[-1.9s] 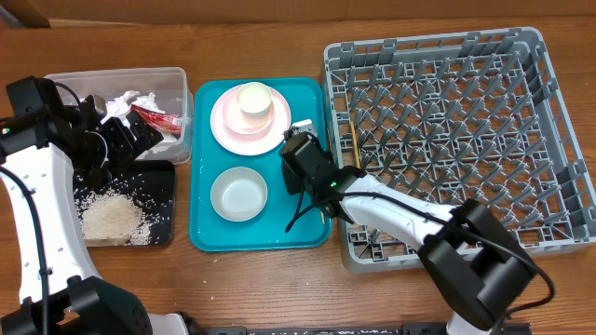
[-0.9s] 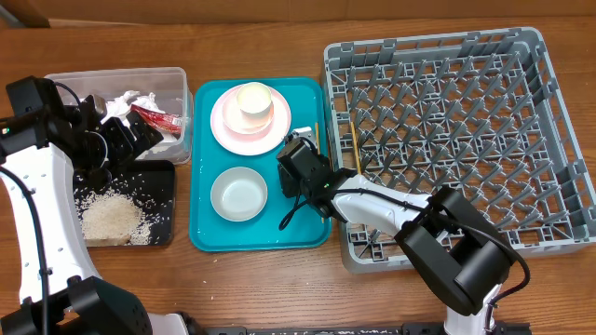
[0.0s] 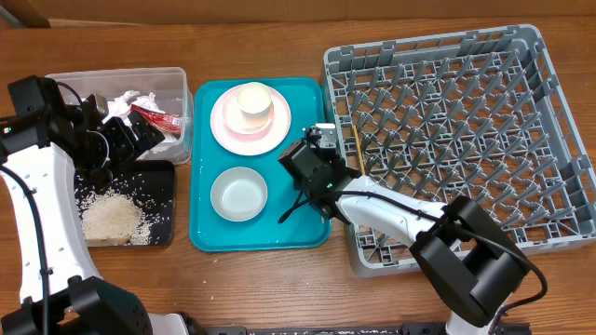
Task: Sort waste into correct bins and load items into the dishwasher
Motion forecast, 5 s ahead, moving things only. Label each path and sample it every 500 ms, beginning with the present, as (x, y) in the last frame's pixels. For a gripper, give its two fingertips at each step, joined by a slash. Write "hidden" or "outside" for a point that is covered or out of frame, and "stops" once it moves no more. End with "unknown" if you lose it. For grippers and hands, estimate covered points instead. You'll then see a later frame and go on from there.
wooden chopstick: (319, 172) (317, 172) (311, 173) (306, 172) (302, 164) (345, 142) (355, 141) (356, 145) (355, 149) stops
robot's right gripper: (309, 162)/(326, 161) (305, 168)/(320, 168) (307, 169)/(316, 168) (309, 169)/(309, 169) (303, 156)/(303, 156) (346, 132)/(346, 132) (358, 145)/(364, 143) (345, 154)/(358, 149) (343, 169)/(351, 167) (344, 174)/(347, 173) (339, 164)/(342, 163)

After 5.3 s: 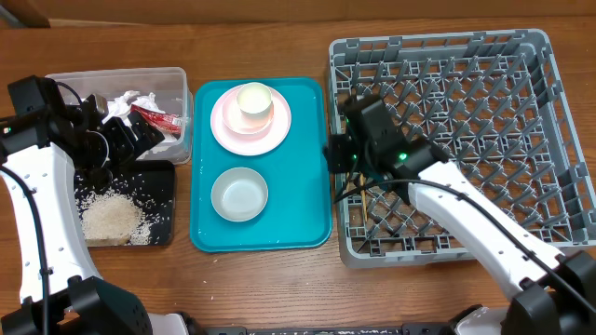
light grey bowl: (239, 194) (239, 194) (239, 194) (239, 196) (267, 188) (309, 177) (351, 165) (376, 184) (394, 200) (402, 189) (406, 191)
robot's right gripper: (324, 150)/(340, 148) (227, 193)/(251, 175) (218, 221)/(232, 206) (229, 223)/(236, 216) (237, 221)/(239, 219) (248, 194)/(248, 194) (340, 142)/(340, 142) (378, 162)/(378, 162) (393, 177)/(394, 178) (430, 171)/(435, 181) (463, 98)/(481, 109)

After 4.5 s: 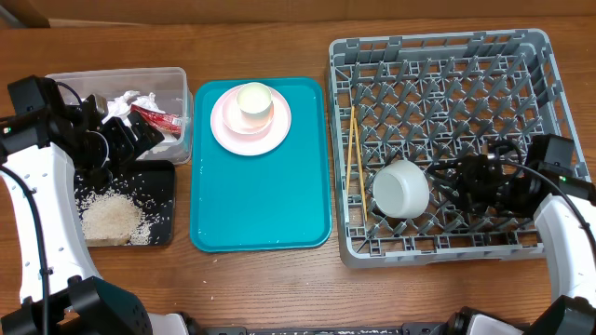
small white cup: (254, 101) (254, 101) (254, 101) (253, 102) (249, 104) (246, 105) hidden hidden hidden hidden (256, 40)
robot's right gripper: (428, 171)/(433, 181) (465, 106)/(481, 117) (313, 74)/(343, 67) (248, 103)/(270, 85) (247, 112)/(266, 95) (244, 111)/(262, 93) (227, 122)/(245, 102) (235, 124)/(250, 103) (241, 121)/(248, 111) (245, 117)/(245, 116) (240, 83)/(241, 83)

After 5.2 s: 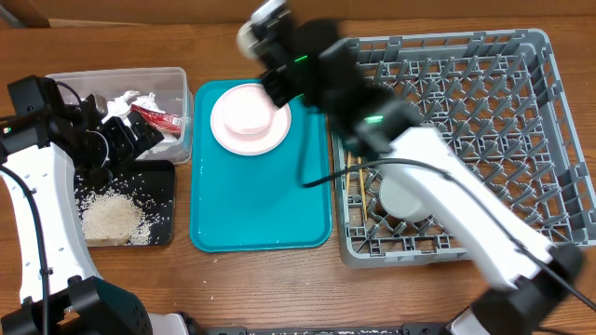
small white cup: (256, 40) (294, 52) (332, 64) (359, 68) (360, 71) (366, 75) (378, 85) (383, 91) stops
robot's right gripper: (267, 46)/(268, 46) (370, 12)/(371, 12) (358, 55)/(358, 55) (373, 59)/(373, 59) (374, 62)/(374, 62) (382, 66)/(383, 67) (397, 75)/(398, 79) (422, 71)/(428, 78) (362, 116)/(380, 116) (346, 159)/(364, 157) (337, 176)/(353, 174)

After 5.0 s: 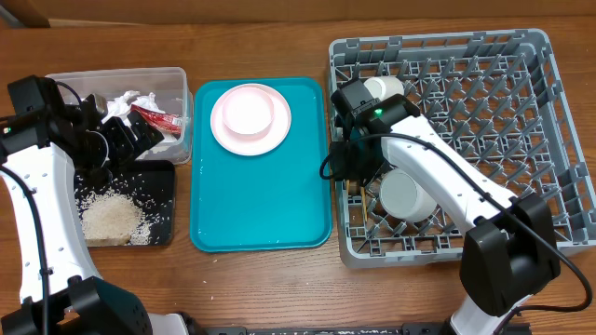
robot's right gripper: (337, 176)/(353, 174) (343, 184)/(350, 184) (342, 188)/(342, 188) (341, 188)/(342, 188) (341, 188)/(341, 188) (338, 191)/(338, 192) (336, 194)/(346, 194) (323, 95)/(335, 94) (232, 109)/(244, 100) (225, 149)/(238, 135) (220, 144)/(233, 130)

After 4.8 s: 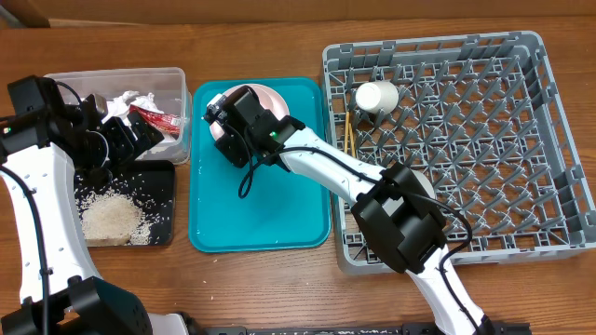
pink bowl: (246, 112) (248, 111) (250, 111) hidden (371, 87) (363, 109) (377, 131) (390, 138) stops
robot's right gripper: (223, 150)/(236, 135) (223, 138)/(236, 123) (238, 137)/(242, 133) (242, 124)/(242, 124) (339, 81)/(340, 81) (350, 104)/(350, 104) (376, 121)/(376, 121) (410, 107)/(413, 120) (444, 101)/(451, 119) (347, 84)/(372, 82) (256, 132)/(280, 120)

